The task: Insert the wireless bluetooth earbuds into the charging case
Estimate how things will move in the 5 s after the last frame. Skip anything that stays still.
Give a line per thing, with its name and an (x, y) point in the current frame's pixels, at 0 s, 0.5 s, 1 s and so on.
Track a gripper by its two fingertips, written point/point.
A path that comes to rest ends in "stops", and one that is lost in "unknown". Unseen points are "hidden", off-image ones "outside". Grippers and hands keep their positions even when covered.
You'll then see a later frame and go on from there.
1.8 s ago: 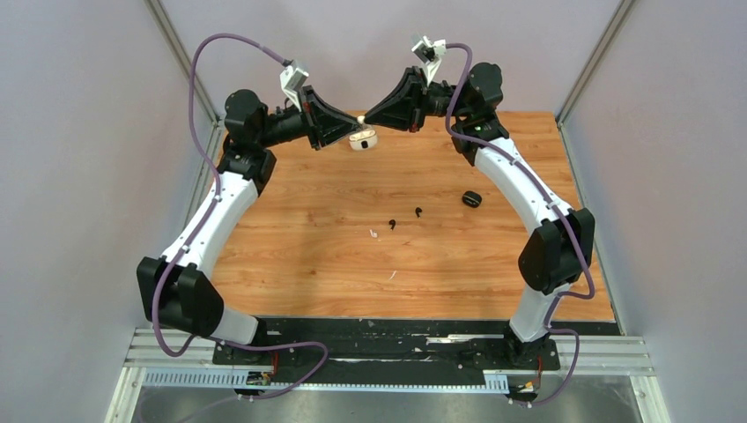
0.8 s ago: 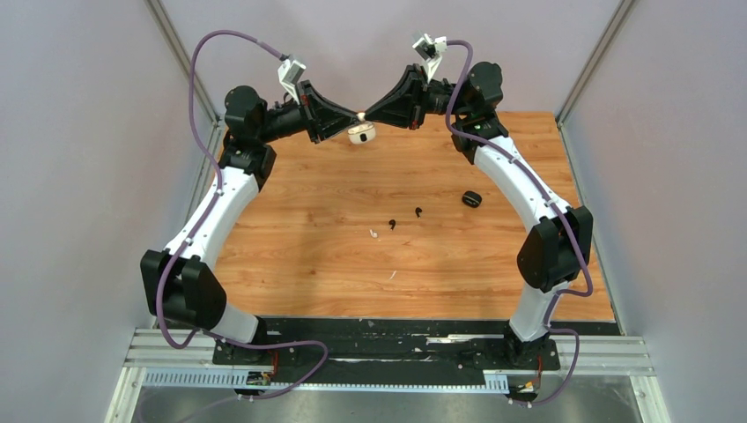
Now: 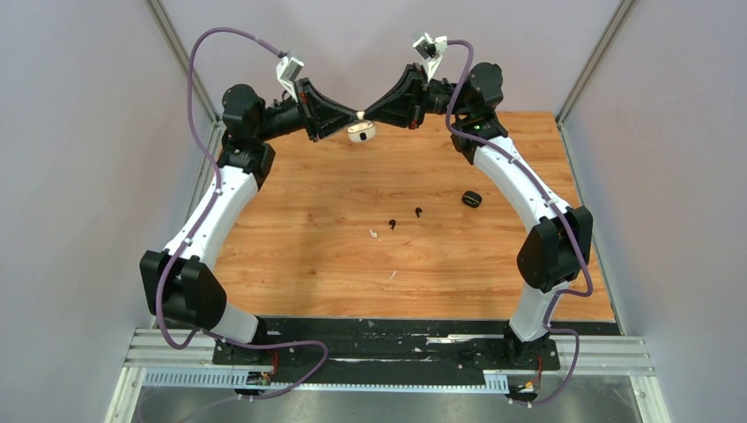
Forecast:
white charging case: (361, 130) (360, 127) (358, 124) (357, 125) (355, 128) (348, 149) (332, 166) (317, 173) (312, 175) stops
white earbud: (361, 115) (360, 113) (360, 112) (360, 114) (358, 122) (352, 146) (336, 164) (321, 171) (316, 172) stops
robot's left gripper: (359, 114)/(360, 116) (359, 115)/(360, 116) (356, 107)/(356, 108) (356, 108)/(356, 109) (355, 109)/(356, 110) (351, 135)/(352, 137) (329, 157)/(330, 158) (310, 160)/(312, 161) (304, 164)/(306, 165) stops
robot's right gripper: (364, 114)/(364, 113) (364, 115)/(364, 114) (363, 112)/(363, 111) (363, 112)/(363, 111) (366, 118)/(364, 109) (395, 108)/(397, 89) (387, 194)/(388, 184) (376, 234)/(374, 221) (375, 246)/(370, 238) (378, 244)/(373, 236) (378, 240)/(373, 233)

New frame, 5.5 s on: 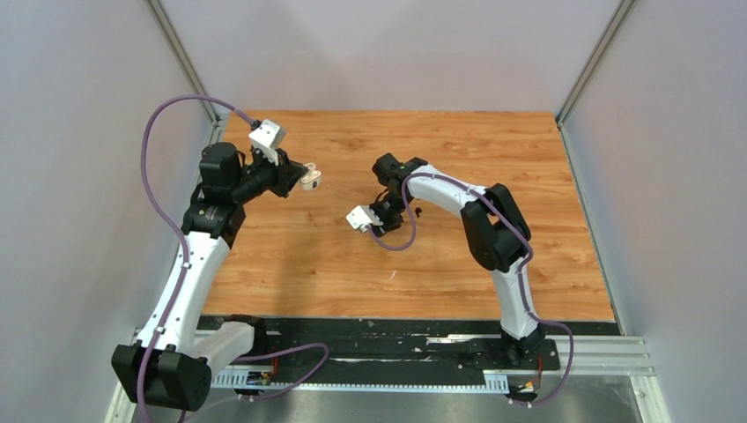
white charging case: (310, 178) (315, 175) (320, 171) (333, 163) (356, 147) (360, 143) (364, 139) stops
white earbud: (315, 175) (320, 172) (325, 169) (328, 167) hidden hidden hidden hidden hidden hidden hidden
white earbud: hidden hidden hidden (390, 140) (382, 138) (372, 135) (362, 133) stops
robot's left gripper: (303, 166)/(305, 167) (303, 166)/(305, 167) (307, 170)/(309, 171) (328, 157)/(330, 158) (350, 140)/(352, 141) (363, 131)/(365, 132) (362, 128)/(364, 129) stops
robot's right gripper: (379, 237)/(374, 231) (380, 238)/(377, 234) (372, 219)/(371, 217) (391, 146)/(392, 147) (383, 137)/(384, 140) (376, 131)/(376, 133) (364, 131)/(364, 132) stops

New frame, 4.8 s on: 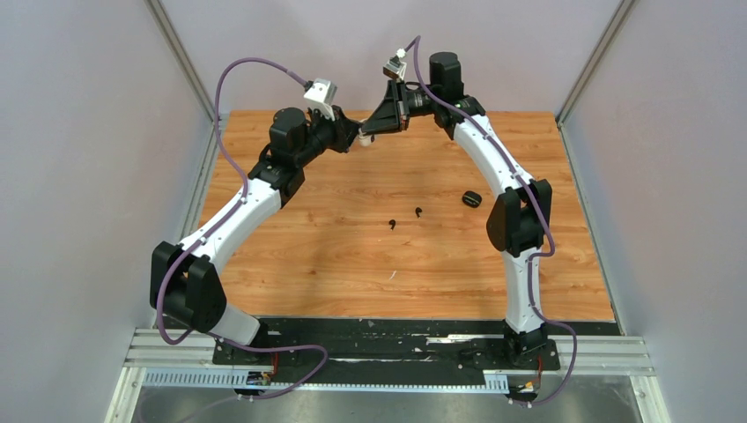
white charging case: (365, 137) (365, 137) (365, 138) (366, 138) (356, 144) (343, 155) (335, 162) (329, 167) stops
white earbud: hidden hidden hidden hidden hidden (348, 152) (340, 160) (334, 165) stops
white earbud: (361, 131) (361, 134) (363, 137) (379, 173) (394, 192) (402, 190) (400, 190) (398, 189) hidden (392, 186) (390, 186)
robot's left gripper: (361, 123)/(363, 124) (361, 122)/(363, 123) (361, 124)/(363, 125) (361, 126)/(363, 126) (359, 128)/(361, 129) (336, 145)/(338, 146) (323, 154)/(325, 155) stops
robot's right gripper: (362, 130)/(363, 131) (362, 131)/(363, 132) (363, 132)/(364, 134) (363, 126)/(367, 130) (369, 119)/(373, 121) (415, 148)/(418, 145) (406, 197)/(408, 191) (404, 196)/(405, 190) (401, 195)/(403, 188) (396, 190)/(397, 186) (394, 193)/(395, 189)

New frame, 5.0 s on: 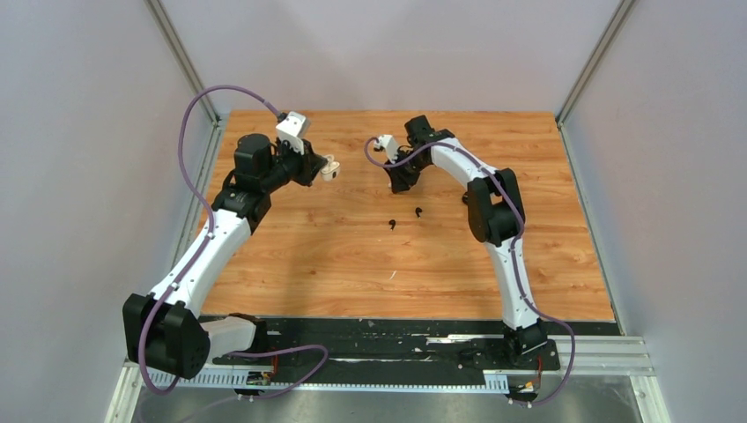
white charging case: (329, 169) (328, 174) (326, 173) (326, 173) (326, 175) (334, 177) (354, 161) (366, 152) (366, 150) stops
white earbud: (334, 167) (333, 172) (330, 171) (330, 171) (330, 173) (338, 175) (353, 164) hidden hidden hidden hidden
robot's left gripper: (324, 158)/(326, 159) (322, 163)/(324, 164) (320, 162)/(322, 163) (320, 162)/(322, 163) (320, 164)/(322, 165) (325, 165)/(327, 166) (355, 142)/(356, 143) (365, 141)/(366, 142) (365, 135)/(366, 136) stops
robot's right gripper: (393, 192)/(395, 188) (397, 192)/(396, 184) (391, 188)/(388, 180) (389, 189)/(387, 181) (388, 186)/(388, 183) (377, 155)/(378, 153) (367, 132)/(366, 129) (356, 141)/(354, 138) (350, 140)/(349, 137) stops

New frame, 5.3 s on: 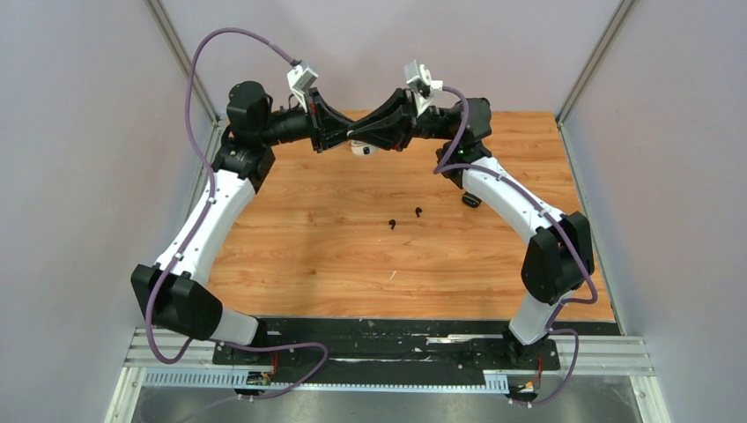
robot's left gripper: (364, 129)/(364, 130) (364, 124)/(365, 126) (362, 122)/(362, 123) (361, 122)/(362, 123) (360, 121)/(361, 122) (359, 121)/(359, 123) (358, 126)/(359, 128) (359, 124)/(360, 126) (360, 123)/(361, 125) (353, 117)/(361, 130) (357, 125)/(363, 138)
robot's right gripper: (348, 134)/(348, 130) (349, 132)/(349, 128) (349, 131)/(349, 127) (350, 131)/(350, 127) (351, 134)/(351, 125) (350, 133)/(350, 122) (374, 121)/(376, 96) (373, 160)/(369, 147) (364, 151)/(361, 146) stops

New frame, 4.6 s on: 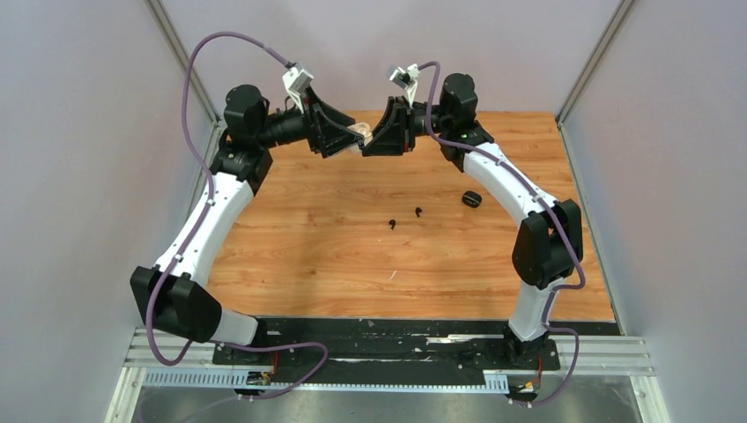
white charging case: (361, 136) (362, 137) (367, 152) (382, 174) (391, 194) (393, 199) (391, 194) stops
robot's left gripper: (354, 121)/(363, 136) (358, 127)/(362, 139) (351, 130)/(355, 144) (316, 154)/(332, 167) (308, 179)/(324, 194) (307, 186)/(323, 201) (309, 180)/(326, 194) stops
robot's right gripper: (362, 152)/(361, 148) (362, 154)/(361, 151) (360, 153)/(361, 151) (391, 185)/(393, 185) (394, 207)/(396, 208) (395, 205)/(400, 206) (395, 192)/(413, 193) (413, 184)/(438, 178) (454, 189)/(475, 180) (461, 213)/(477, 199) (467, 208)/(476, 200)

